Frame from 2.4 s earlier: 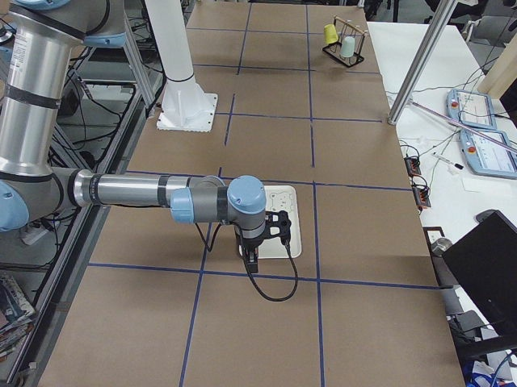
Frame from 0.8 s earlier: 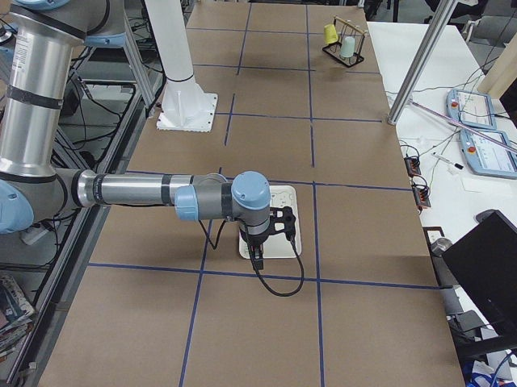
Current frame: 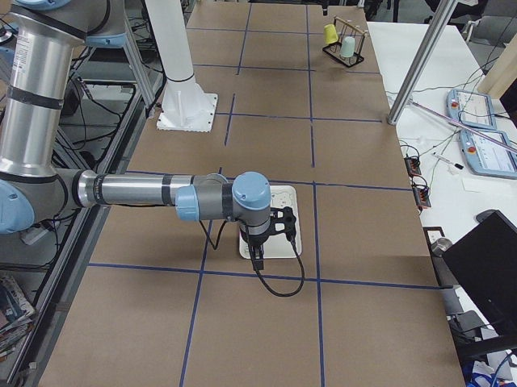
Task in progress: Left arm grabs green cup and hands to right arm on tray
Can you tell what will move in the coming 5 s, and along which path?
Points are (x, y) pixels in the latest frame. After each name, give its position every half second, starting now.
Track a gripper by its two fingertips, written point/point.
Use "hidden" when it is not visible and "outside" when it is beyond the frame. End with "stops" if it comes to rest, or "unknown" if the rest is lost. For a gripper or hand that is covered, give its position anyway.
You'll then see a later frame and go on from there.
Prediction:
pale green cup: (347, 47) (347, 47) (347, 47) (347, 47) (347, 47) (348, 36) (344, 29) (333, 36) (322, 43) (309, 48) (291, 53)
robot's left gripper: (326, 10)/(325, 18) (345, 25)/(345, 34) (350, 34)/(351, 44) (348, 41)/(349, 51) (347, 43)/(347, 52) (350, 37)/(351, 43) (344, 15)/(346, 20) (334, 23)/(337, 26) (322, 41)/(326, 41) (308, 51)/(312, 47) (290, 58)/(295, 51)
robot's right gripper: (256, 237)/(258, 265) (256, 238)/(258, 265) (256, 237)/(258, 265) (256, 238)/(258, 265) (256, 238)/(258, 265) (256, 237)/(258, 265) (256, 236)/(259, 264) (268, 214)/(270, 241) (282, 179)/(284, 205) (284, 137)/(284, 160) (271, 91)/(271, 114)

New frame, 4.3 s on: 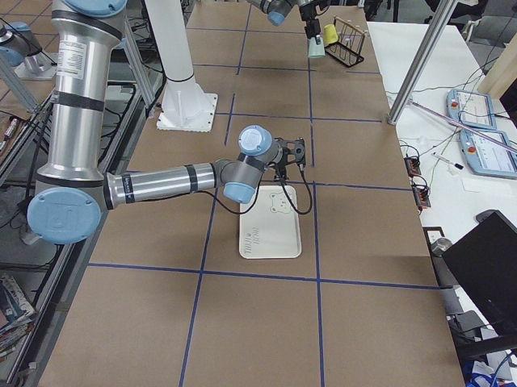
pale green cup: (316, 47) (298, 51) (281, 55) (272, 53) (263, 52) (259, 51) stops
robot's left gripper: (314, 49)/(318, 47) (298, 56)/(302, 50) (280, 58)/(284, 50) (265, 57)/(269, 46) (257, 58)/(260, 46) (256, 58)/(259, 47) (256, 58)/(259, 47) (256, 58)/(259, 47) (256, 58)/(259, 46) (256, 58)/(259, 46) (258, 59)/(263, 44)
robot's right gripper: (285, 155)/(286, 179) (276, 109)/(276, 132) (264, 69)/(265, 91) (251, 47)/(252, 68) (252, 42)/(253, 63) (257, 40)/(258, 60) (257, 37)/(257, 57) (258, 39)/(258, 54) (258, 44)/(259, 50) stops

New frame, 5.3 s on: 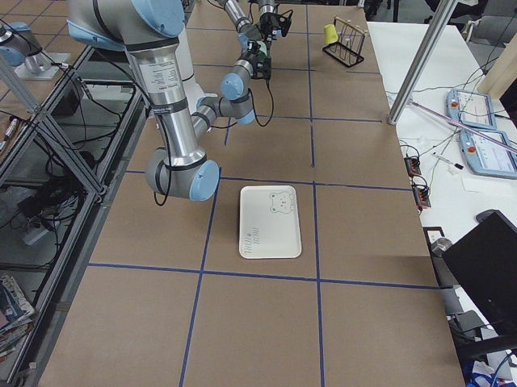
pale green cup: (259, 51) (271, 71) (282, 92) (286, 123) (292, 151) (293, 172) (291, 185) (288, 199) (280, 208) (274, 214) (271, 219)
robot's left gripper: (267, 58)/(273, 42) (291, 63)/(299, 51) (304, 63)/(310, 62) (305, 46)/(305, 54) (304, 17)/(298, 26) outside outside outside stops
robot's right gripper: (259, 47)/(259, 48) (266, 57)/(266, 58) (282, 86)/(282, 87) (286, 117)/(286, 117) (290, 143)/(290, 144) (292, 172)/(292, 173) (286, 187)/(287, 188) (286, 192)/(286, 193) (279, 198)/(279, 199) (273, 207)/(273, 208) (271, 200)/(273, 215)

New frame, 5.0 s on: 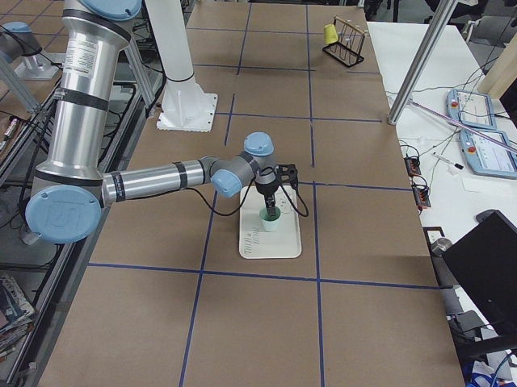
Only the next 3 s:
robot's right gripper: (271, 201)/(273, 215) (271, 196)/(274, 217) (268, 219)/(273, 243) (257, 237)/(261, 264) stops

